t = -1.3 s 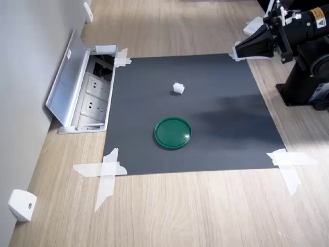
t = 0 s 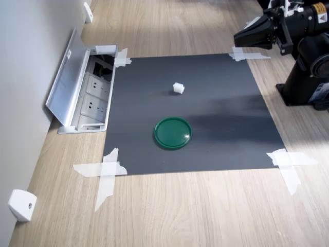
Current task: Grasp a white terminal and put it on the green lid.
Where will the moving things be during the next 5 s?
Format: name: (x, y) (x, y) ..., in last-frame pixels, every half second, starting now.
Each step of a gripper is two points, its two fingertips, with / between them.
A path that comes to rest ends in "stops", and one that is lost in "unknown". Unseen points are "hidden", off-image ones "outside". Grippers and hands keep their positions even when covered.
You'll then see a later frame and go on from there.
white terminal: (178, 88) (178, 88) (178, 88) (178, 88) (178, 88) (178, 88) (178, 88) (179, 88) (175, 91) (172, 114) (174, 126)
gripper: (236, 42)/(236, 42) (241, 44)/(241, 44) (239, 36)/(239, 36) (204, 55)/(204, 55) (192, 77)/(188, 67) (187, 80)/(183, 66) (187, 91)/(179, 78) (182, 96)/(177, 85) (181, 94)/(178, 89) (176, 123)/(170, 117) (177, 128)/(171, 122)

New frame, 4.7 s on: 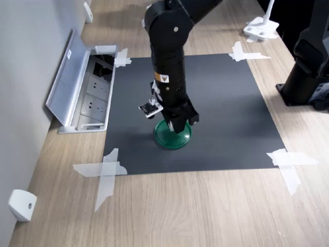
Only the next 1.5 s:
gripper: (179, 128)/(173, 122) (177, 128)/(171, 122) (173, 122)/(164, 111) (171, 26)/(171, 25)

